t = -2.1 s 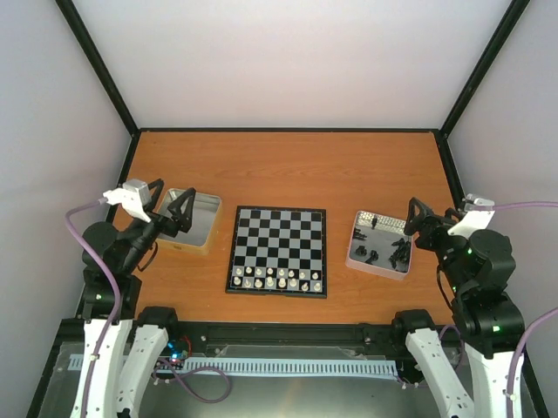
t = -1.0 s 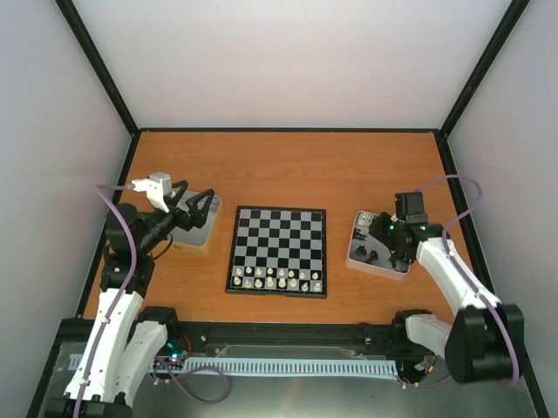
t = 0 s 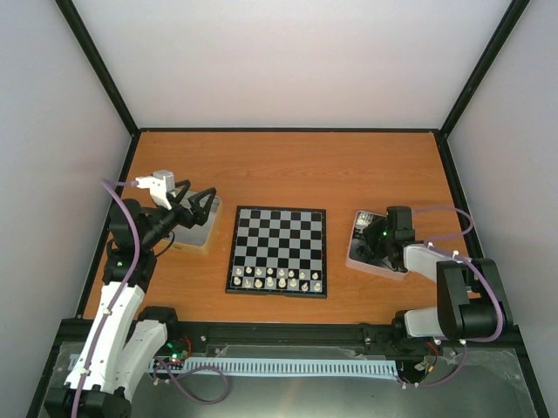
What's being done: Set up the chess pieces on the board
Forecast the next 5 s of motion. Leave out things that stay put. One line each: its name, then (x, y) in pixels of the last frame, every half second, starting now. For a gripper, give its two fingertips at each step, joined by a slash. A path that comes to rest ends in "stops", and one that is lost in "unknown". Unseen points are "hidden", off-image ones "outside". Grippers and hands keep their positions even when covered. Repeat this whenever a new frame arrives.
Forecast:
black chess king: (359, 236) (358, 245) (358, 244) hidden hidden hidden hidden hidden hidden (325, 214) (323, 214)
left gripper: (189, 182)/(214, 190) (189, 182)/(215, 190) (192, 184)/(217, 191) (192, 184)/(217, 191) (193, 184)/(218, 191) (210, 190)/(229, 197) (259, 205)/(263, 209) (281, 209)/(283, 214) (303, 212)/(304, 219) (321, 216)/(321, 223) (319, 219)/(320, 226)
right gripper: (358, 248)/(363, 233) (358, 249)/(365, 236) (363, 233)/(367, 225) (355, 246)/(355, 234) (354, 246)/(353, 236) (356, 238)/(354, 231) (356, 224)/(359, 220) (345, 220)/(347, 216) (335, 216)/(336, 212) (326, 213)/(327, 209) (324, 214)/(325, 210)

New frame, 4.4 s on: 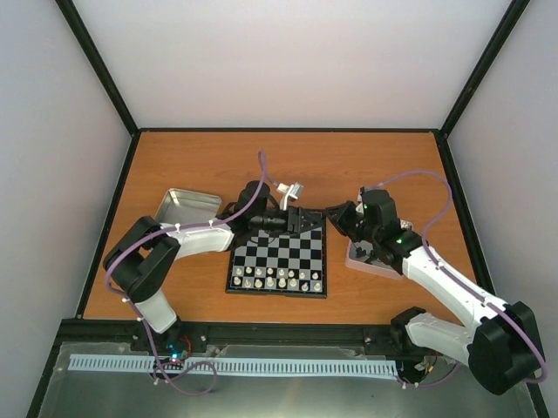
black chess king: (325, 213) (323, 214) (322, 215) (320, 226) (318, 228) hidden hidden hidden hidden (286, 214) (286, 214)
left gripper: (322, 215)/(321, 223) (320, 218)/(320, 226) (317, 221)/(320, 228) (317, 228)/(319, 235) (315, 230)/(315, 238) (285, 215)/(286, 220) (247, 195)/(250, 195) (222, 182)/(227, 179) stops
right gripper: (326, 213)/(327, 209) (324, 214)/(325, 209) (323, 214)/(324, 210) (320, 224)/(321, 220) (318, 226)/(319, 222) (307, 227)/(307, 222) (293, 228)/(292, 223) (284, 227)/(283, 221) (284, 220)/(286, 217) (283, 213)/(288, 213) (283, 215)/(289, 215)

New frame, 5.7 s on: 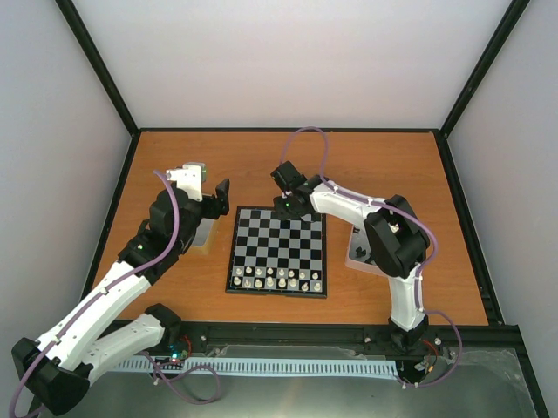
black chess pawn: hidden hidden hidden hidden hidden hidden hidden (340, 209) (306, 210) (284, 212) (280, 212)
left gripper: (223, 182)/(228, 179) (223, 182)/(228, 179) (225, 183)/(231, 181) (230, 185)/(235, 183) (233, 185)/(239, 184) (234, 185)/(239, 184) (238, 187)/(250, 190) (243, 189)/(263, 198) (271, 202)/(277, 210) (283, 206)/(281, 214) (280, 204)/(279, 213)
right gripper: (282, 217)/(289, 217) (281, 217)/(289, 217) (293, 214)/(301, 215) (334, 226)/(342, 228) (362, 233)/(370, 234) (360, 226)/(366, 228) (352, 219)/(355, 219) (343, 212)/(344, 209) (306, 212)/(306, 208) (284, 214)/(284, 209) (280, 215)/(281, 210)

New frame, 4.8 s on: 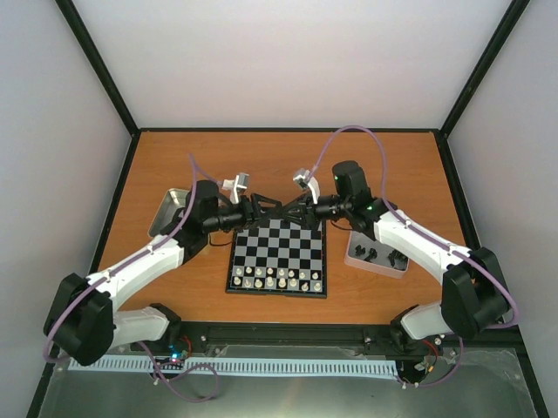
left gripper: (281, 203)/(279, 213) (279, 206)/(278, 213) (278, 206)/(277, 212) (279, 206)/(279, 212) (279, 207)/(279, 213) (280, 209)/(280, 214) (280, 210)/(280, 215) (280, 208)/(278, 215) (273, 203)/(276, 212) (238, 191)/(253, 197) (236, 193)/(242, 195)
right gripper: (281, 214)/(282, 210) (278, 216)/(280, 212) (276, 216)/(278, 212) (276, 217)/(278, 212) (277, 217)/(279, 213) (279, 217)/(280, 214) (279, 218)/(280, 214) (277, 217)/(278, 213) (285, 219)/(286, 213) (311, 229)/(311, 222) (307, 223)/(312, 223)

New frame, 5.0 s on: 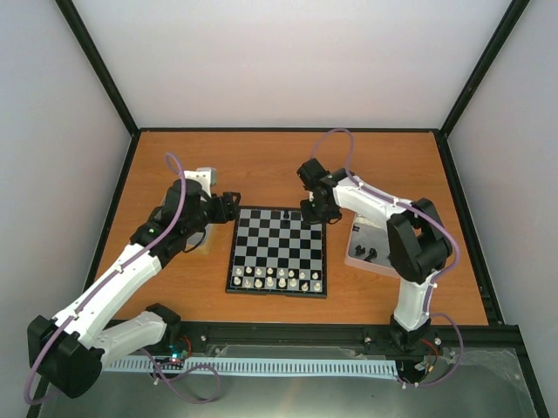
right gripper: (307, 222)/(312, 223) (309, 226)/(315, 226) (329, 225)/(334, 226) (349, 224)/(354, 226) (361, 235)/(366, 233) (359, 244)/(361, 230) (358, 246)/(359, 228) (357, 245)/(357, 226) (356, 245)/(356, 228) (356, 245)/(355, 231) (355, 246)/(354, 233)

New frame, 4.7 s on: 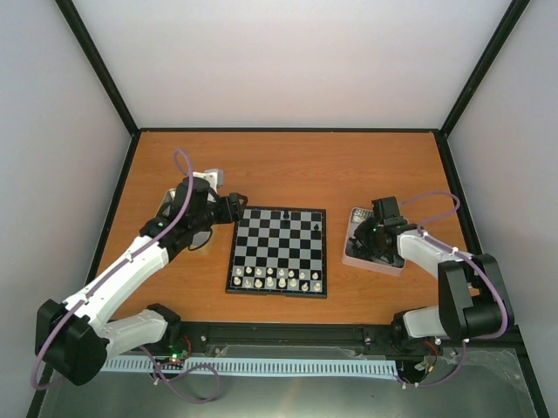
left gripper: (242, 195)/(248, 199) (242, 195)/(248, 199) (242, 195)/(248, 199) (242, 195)/(248, 199) (242, 195)/(248, 199) (242, 195)/(248, 199) (241, 195)/(247, 199) (241, 195)/(247, 199) (244, 196)/(251, 199) (255, 199)/(261, 202) (274, 206)/(276, 211)

